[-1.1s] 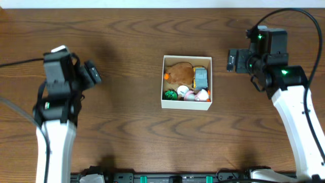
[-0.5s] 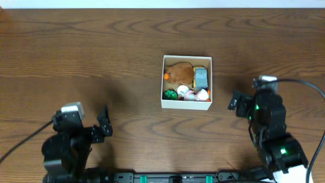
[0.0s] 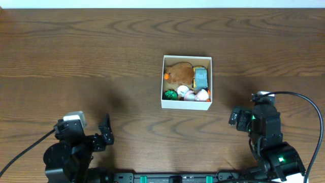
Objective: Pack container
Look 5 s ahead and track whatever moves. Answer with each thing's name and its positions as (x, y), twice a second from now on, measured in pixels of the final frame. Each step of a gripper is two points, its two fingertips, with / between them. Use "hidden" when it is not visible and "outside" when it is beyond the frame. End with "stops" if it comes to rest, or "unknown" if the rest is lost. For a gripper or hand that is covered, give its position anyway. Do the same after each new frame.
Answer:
robot's left gripper: (78, 118)/(107, 115) (82, 126)/(110, 123) (82, 126)/(110, 123) (82, 126)/(110, 123) (82, 126)/(110, 123) (82, 126)/(110, 123) (81, 119)/(109, 116) (83, 102)/(111, 102) (85, 103)/(112, 103) stops
robot's right gripper: (235, 105)/(263, 109) (235, 110)/(263, 114) (236, 105)/(263, 106) (233, 102)/(261, 101) stops

